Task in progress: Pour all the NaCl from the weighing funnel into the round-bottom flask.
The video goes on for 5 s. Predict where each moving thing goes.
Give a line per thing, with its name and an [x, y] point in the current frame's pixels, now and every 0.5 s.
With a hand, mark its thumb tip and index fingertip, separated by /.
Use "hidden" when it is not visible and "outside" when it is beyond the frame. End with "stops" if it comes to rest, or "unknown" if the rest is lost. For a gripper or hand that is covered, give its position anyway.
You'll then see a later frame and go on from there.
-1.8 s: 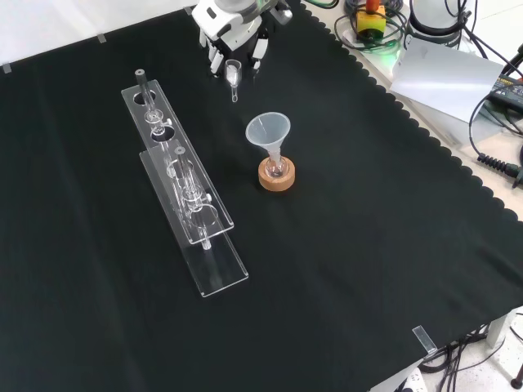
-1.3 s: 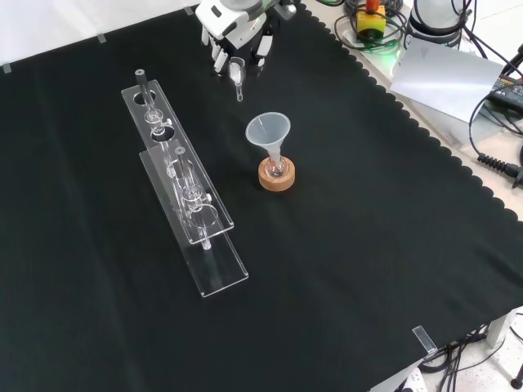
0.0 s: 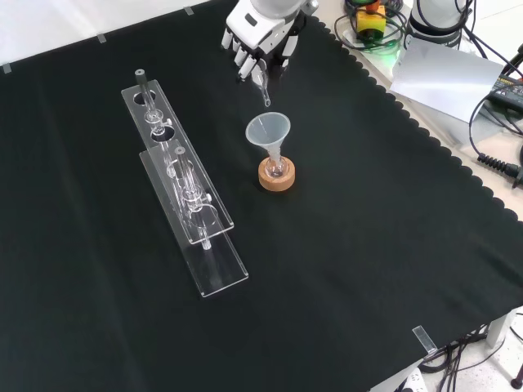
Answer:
glass weighing funnel: [261, 80] [261, 85] [261, 88] [261, 93] [261, 93] [261, 94] [260, 93] [260, 91] [262, 91] [265, 93] [268, 94]
white five-fingered robot hand: [282, 73]/[241, 81] [282, 77]/[242, 87] [282, 79]/[242, 90] [280, 82]/[242, 95] [278, 83]/[242, 99] [276, 85]/[243, 102] [276, 85]/[241, 102] [275, 84]/[242, 100] [277, 85]/[245, 102] [280, 87]/[249, 105] [283, 89]/[252, 108]

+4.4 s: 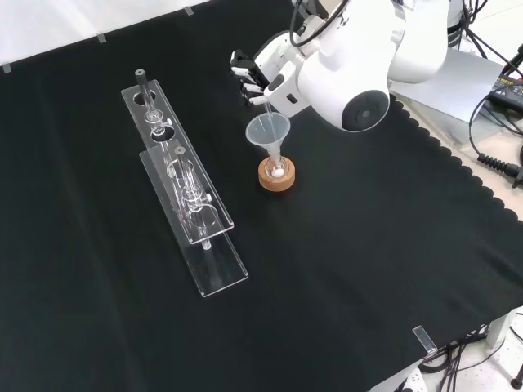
glass weighing funnel: [265, 92] [268, 94] [269, 94] [269, 93] [269, 92] [269, 91] [267, 89] [267, 88] [264, 87] [261, 86] [256, 83]
white five-fingered robot hand: [279, 87]/[248, 105] [282, 88]/[252, 108] [284, 89]/[254, 110] [284, 89]/[255, 111] [284, 89]/[255, 111] [284, 89]/[255, 110] [283, 88]/[254, 109] [282, 86]/[253, 107] [279, 82]/[250, 102] [276, 73]/[244, 94] [270, 65]/[236, 85]

